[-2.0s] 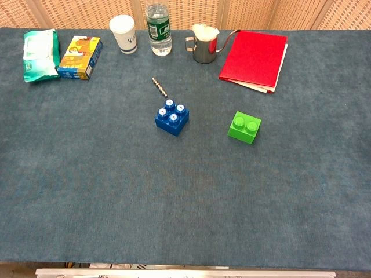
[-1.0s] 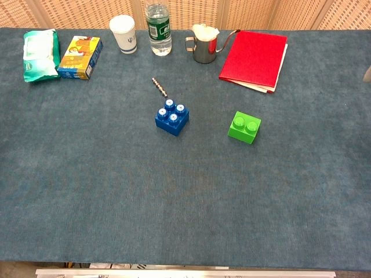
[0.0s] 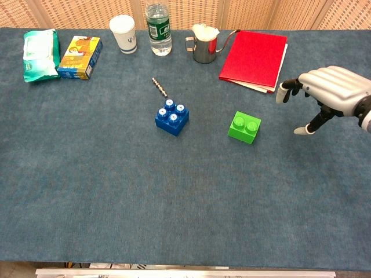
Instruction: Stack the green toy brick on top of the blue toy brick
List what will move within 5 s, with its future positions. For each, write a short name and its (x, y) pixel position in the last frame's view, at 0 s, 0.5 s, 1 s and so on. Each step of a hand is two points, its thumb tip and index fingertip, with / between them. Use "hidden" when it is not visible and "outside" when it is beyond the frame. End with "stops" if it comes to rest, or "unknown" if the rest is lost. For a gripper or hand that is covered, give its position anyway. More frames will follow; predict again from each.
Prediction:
green toy brick: (245, 127) (245, 127) (245, 127) (237, 133) (234, 137) (231, 133) (224, 125) (207, 114) (188, 107) (188, 94) (191, 89)
five-fingered robot hand: (296, 131)/(279, 102) (275, 141)/(252, 105) (259, 145)/(233, 107) (244, 150)/(213, 114) (243, 149)/(212, 116) (237, 146)/(211, 121) (231, 136)/(203, 116) (216, 124)/(185, 106) (198, 117)/(166, 101) (198, 104)/(167, 89) (200, 97)/(172, 83)

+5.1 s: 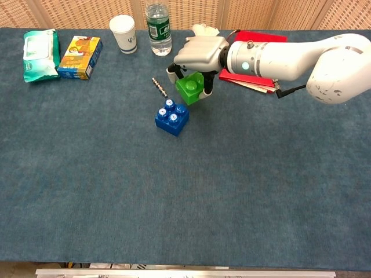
green toy brick: (192, 88) (187, 90) (190, 98) (189, 103) (177, 109) (170, 112) (169, 112) (167, 114) (168, 116) (168, 117) (169, 119)
blue toy brick: (172, 118) (172, 118) (171, 122) (170, 125) stops
five-fingered robot hand: (201, 96)/(173, 82) (195, 99)/(169, 85) (199, 106)/(171, 92) (199, 112)/(168, 97) (187, 118)/(157, 103) (181, 120)/(150, 107) (180, 120)/(149, 106) (178, 122)/(148, 109) (178, 124)/(149, 110) (179, 125)/(149, 112) (179, 127)/(150, 114)

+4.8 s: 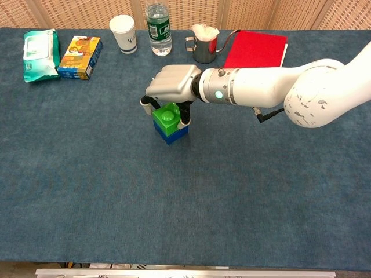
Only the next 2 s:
five-fingered robot hand: (179, 126)/(150, 114) (180, 128)/(151, 116) (181, 128)/(152, 116) (196, 105)/(155, 75) (273, 82)/(242, 49)

